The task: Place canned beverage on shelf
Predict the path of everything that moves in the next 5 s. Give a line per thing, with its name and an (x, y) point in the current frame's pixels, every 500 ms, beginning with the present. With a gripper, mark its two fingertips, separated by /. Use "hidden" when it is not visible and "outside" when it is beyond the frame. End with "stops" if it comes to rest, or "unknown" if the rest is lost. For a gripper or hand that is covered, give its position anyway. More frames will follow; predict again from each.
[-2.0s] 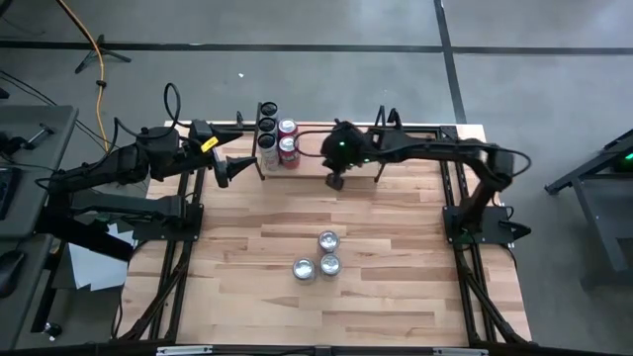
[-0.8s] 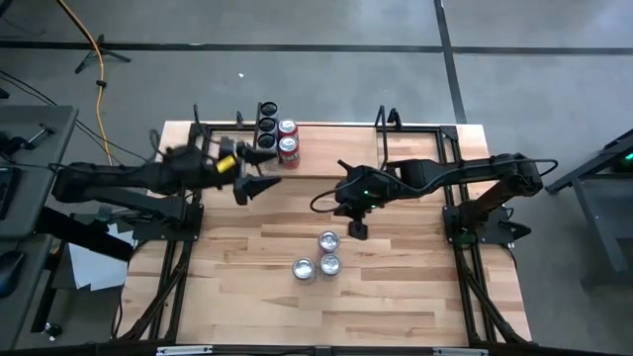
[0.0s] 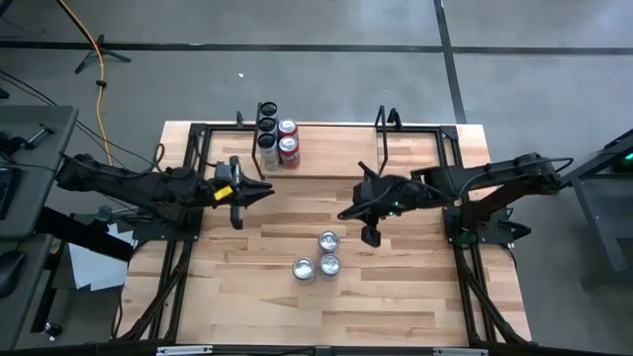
silver beverage can: (328, 243) (328, 243) (328, 243) (328, 243) (328, 243) (328, 243) (335, 206) (337, 196) (335, 197) (339, 175) (340, 160)
robot's right gripper: (343, 214)/(343, 214) (337, 227)/(337, 227) (322, 219)/(323, 209) (316, 232)/(326, 209) (320, 247)/(339, 233) (321, 247)/(338, 234) (332, 221)/(345, 207) (337, 199)/(347, 183) (337, 201)/(347, 185) (326, 174)/(339, 162) (334, 160)/(346, 147)

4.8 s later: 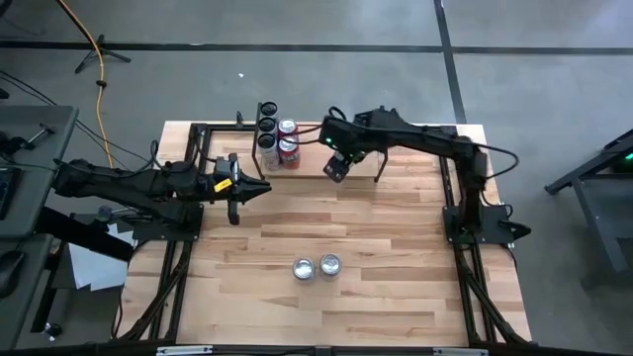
silver beverage can: (341, 162) (338, 156) (335, 155) (333, 156) (333, 156) (333, 156) (333, 156) (333, 156) (331, 154) (327, 151) (322, 147)
robot's right gripper: (336, 165)/(349, 151) (330, 158)/(342, 147) (326, 160)/(340, 148) (323, 155)/(339, 140) (332, 152)/(346, 132) (326, 163)/(347, 151) (324, 161)/(348, 157) (318, 162)/(342, 160) (322, 157)/(341, 155) (322, 160)/(329, 154) (310, 168)/(310, 167)

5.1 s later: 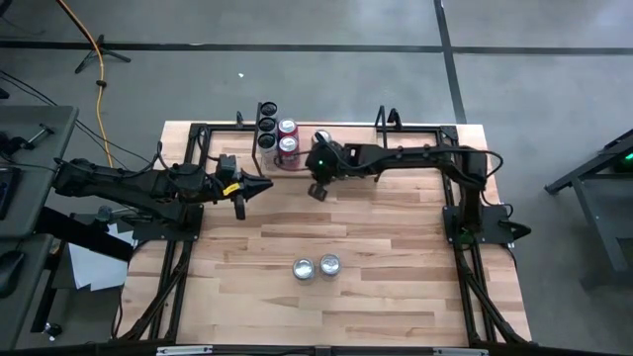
silver beverage can: (321, 146) (321, 146) (321, 146) (321, 146) (321, 146) (321, 146) (321, 147) (315, 149) (312, 149) (310, 152) (310, 154)
robot's left gripper: (272, 182)/(272, 182) (271, 180)/(271, 180) (267, 179)/(267, 179) (264, 170)/(265, 170) (262, 162)/(262, 162) stops
robot's right gripper: (312, 173)/(312, 172) (339, 168)/(340, 167) (332, 163)/(341, 154) (337, 153)/(343, 135) (325, 140)/(325, 122) (324, 146)/(323, 128) (321, 153)/(319, 134) (315, 150)/(320, 136) (306, 149)/(318, 138) (304, 152)/(317, 141) (302, 153)/(316, 140)

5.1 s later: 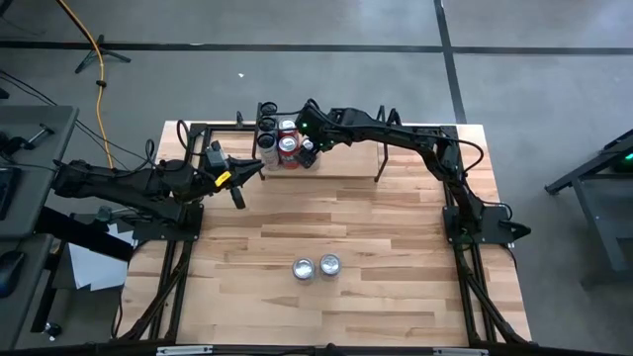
robot's left gripper: (262, 162)/(262, 162) (260, 159)/(260, 159) (261, 160)/(261, 161) (261, 161)/(261, 161) (259, 157)/(259, 157) (267, 182)/(267, 183) (267, 188)/(267, 189) (267, 185)/(267, 185) stops
robot's right gripper: (303, 154)/(316, 140) (308, 144)/(319, 129) (335, 158)/(342, 142) (353, 178)/(360, 162) (348, 209)/(346, 189) (339, 191)/(343, 174) (339, 191)/(344, 174) (339, 191)/(344, 175) (339, 193)/(343, 176) (339, 193)/(344, 177) (336, 241)/(334, 218)

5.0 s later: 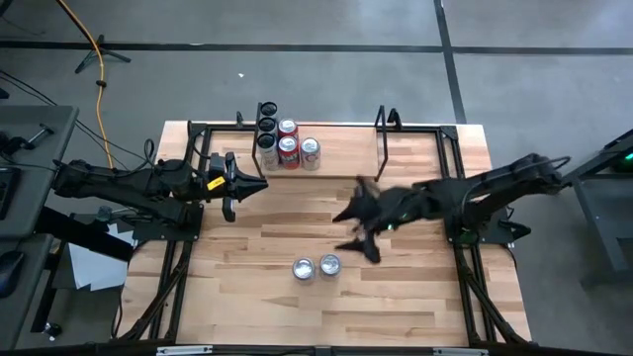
silver beverage can: (330, 266) (330, 266) (330, 266) (330, 266) (330, 266) (331, 261) (340, 222) (347, 181) (349, 141) (338, 148) (335, 149)
robot's right gripper: (335, 245)/(333, 221) (324, 270)/(320, 246) (335, 273)/(332, 250) (334, 280)/(327, 257) (332, 280)/(327, 258) (330, 280)/(326, 259) (354, 251)/(351, 231) (343, 184)/(351, 167) (345, 145)/(355, 132) (332, 154)/(340, 139) (332, 156)/(341, 142)

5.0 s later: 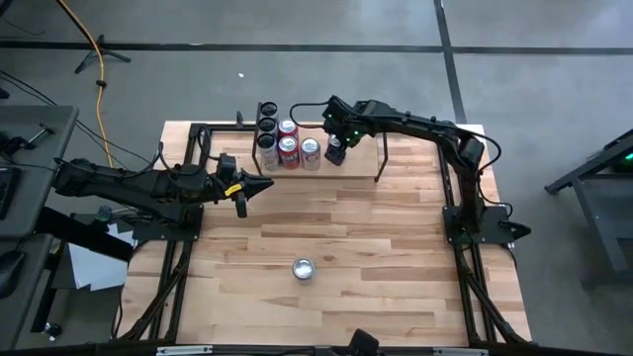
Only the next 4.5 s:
robot's right gripper: (332, 156)/(341, 142) (329, 155)/(340, 142) (332, 160)/(342, 145) (337, 158)/(348, 140) (347, 159)/(357, 139) (342, 184)/(353, 165) (341, 162)/(342, 161) (337, 156)/(337, 156) (340, 148)/(340, 148) (340, 138)/(340, 138)

